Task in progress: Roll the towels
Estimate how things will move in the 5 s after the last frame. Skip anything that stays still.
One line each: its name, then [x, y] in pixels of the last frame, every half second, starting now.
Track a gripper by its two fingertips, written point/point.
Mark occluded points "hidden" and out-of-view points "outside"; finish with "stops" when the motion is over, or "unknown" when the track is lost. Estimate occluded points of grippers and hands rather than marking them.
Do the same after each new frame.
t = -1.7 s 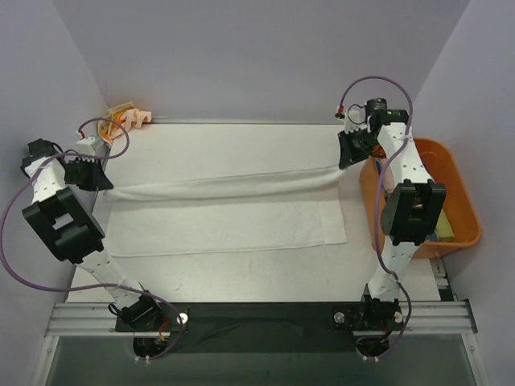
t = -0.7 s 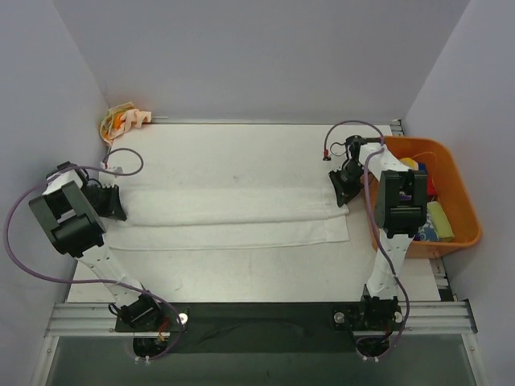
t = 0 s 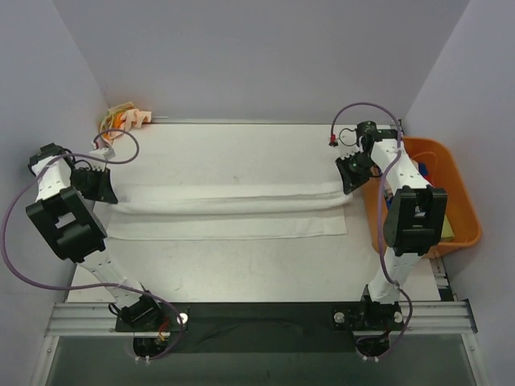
white towel: [228, 210] [228, 212] [228, 215] [230, 215] [230, 215] [230, 213] [230, 210] [230, 208] [228, 203] [222, 202] [220, 203]
robot's left gripper: [115, 202]/[116, 202] [123, 222]/[125, 222] [116, 218]/[121, 220] [114, 217]/[122, 221] [113, 204]/[127, 207] [119, 206]/[131, 206] [119, 198]/[120, 198] [124, 181]/[128, 182] [125, 192]/[126, 192] [112, 193]/[122, 193] [124, 214]/[134, 215]
robot's right gripper: [346, 192]/[347, 192] [344, 204]/[345, 203] [346, 210]/[349, 208] [348, 210]/[353, 206] [340, 197]/[346, 195] [331, 199]/[333, 198] [331, 192]/[332, 192] [327, 181]/[327, 181] [326, 181]/[326, 181] [319, 177]/[325, 175] [325, 199]/[332, 197]

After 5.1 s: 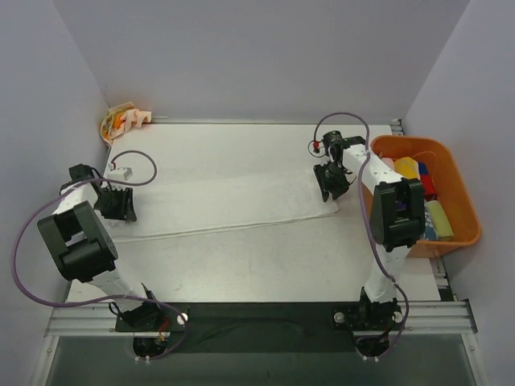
robot's left gripper: [126, 218]/[136, 219] [121, 230]/[132, 230] [106, 229]/[119, 228] [108, 230]/[121, 228] [97, 239]/[111, 234] [100, 240]/[112, 235] [102, 238]/[114, 233] stops
robot's right gripper: [325, 201]/[331, 199] [320, 199]/[326, 198] [326, 198]/[327, 198] [332, 204]/[335, 204] [321, 200]/[327, 198] [321, 209]/[334, 209] [316, 201]/[337, 205] [314, 199]/[333, 205] [311, 195]/[329, 202] [310, 190]/[327, 197] [306, 192]/[323, 201]

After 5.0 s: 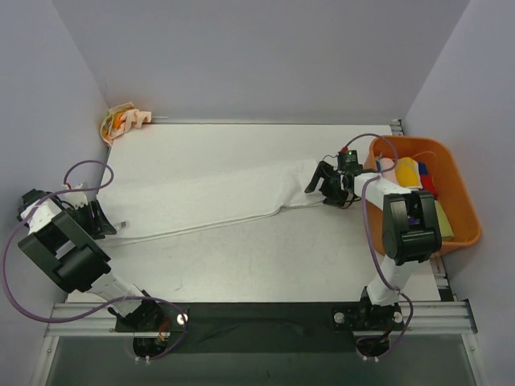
robot's left gripper: [104, 237]/[116, 232] [104, 238]/[117, 232] [104, 238]/[117, 232] [104, 238]/[117, 232] [101, 239]/[111, 235] [100, 243]/[110, 240] [104, 243]/[104, 243] [100, 245]/[100, 245] [98, 246]/[98, 246] [98, 233]/[111, 232] [110, 220]/[122, 220]

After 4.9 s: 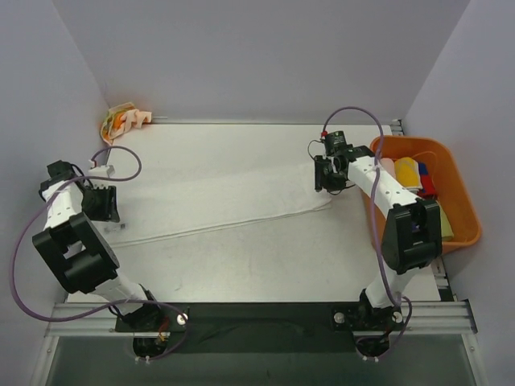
white towel: [216, 202] [217, 202] [217, 202] [217, 203] [227, 201] [212, 204] [202, 206] [200, 206] [200, 207] [201, 206] [220, 205]
robot's left gripper: [108, 220]/[119, 220] [113, 221]/[124, 221] [115, 222]/[127, 221] [115, 221]/[128, 221] [115, 221]/[129, 220] [126, 228]/[136, 227] [132, 234]/[140, 233] [132, 234]/[141, 233] [136, 225]/[146, 224] [142, 230]/[148, 230] [154, 206]/[158, 205]
robot's right gripper: [318, 190]/[326, 190] [313, 195]/[330, 193] [312, 182]/[329, 180] [309, 194]/[317, 193] [323, 191]/[324, 190] [292, 171]/[292, 170] [242, 193]/[243, 192] [234, 194]/[235, 193] [221, 200]/[231, 198] [260, 170]/[265, 170] [266, 220]/[271, 220]

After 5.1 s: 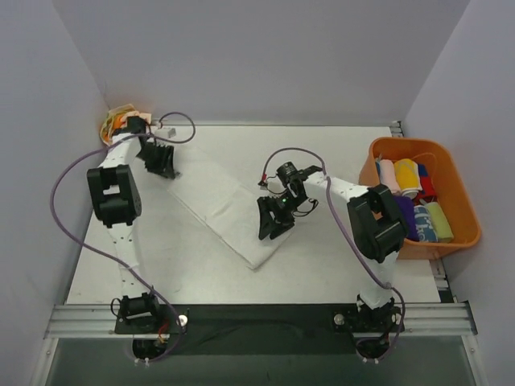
white towel: [227, 204] [230, 198] [233, 198] [234, 200] [235, 201] [235, 201] [235, 201] [238, 203] [240, 205] [240, 201] [239, 198]
robot's left gripper: [167, 175]/[175, 176] [182, 181]/[191, 182] [202, 175]/[208, 176] [188, 173]/[199, 180] [201, 204]/[208, 213] [208, 230]/[210, 246] [214, 246]/[209, 264] [214, 258]/[214, 259] [223, 261]/[223, 261] [224, 219]/[224, 219] [225, 212]/[225, 212]
robot's right gripper: [261, 237]/[269, 237] [276, 210]/[285, 209] [267, 242]/[268, 242] [268, 197]/[277, 197] [259, 202]/[263, 203] [267, 204]/[268, 204] [248, 201]/[251, 201] [249, 218]/[251, 218] [249, 200]/[254, 199] [247, 204]/[250, 204] [255, 181]/[264, 181]

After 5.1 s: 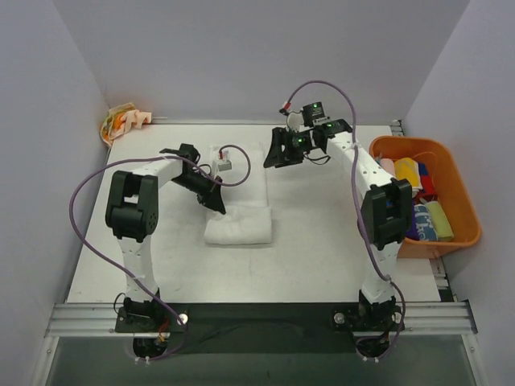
white towel: [239, 197] [235, 195] stops
robot's left gripper: [225, 211]/[225, 211] [217, 209]/[217, 209] [214, 212]/[214, 212] [195, 209]/[199, 212] [212, 207]/[215, 232] [224, 228]/[224, 241] [227, 234]/[226, 237] [226, 237]/[226, 237] [226, 236]/[227, 236] [226, 235]/[226, 235] [210, 224]/[211, 224]
robot's right gripper: [263, 167]/[272, 167] [257, 187]/[265, 187] [238, 205]/[243, 205] [237, 222]/[241, 223] [238, 222]/[241, 223] [239, 223]/[240, 223] [256, 210]/[265, 210] [274, 219]/[283, 206] [243, 242]/[242, 220] [241, 235]/[241, 231] [241, 242]/[242, 240]

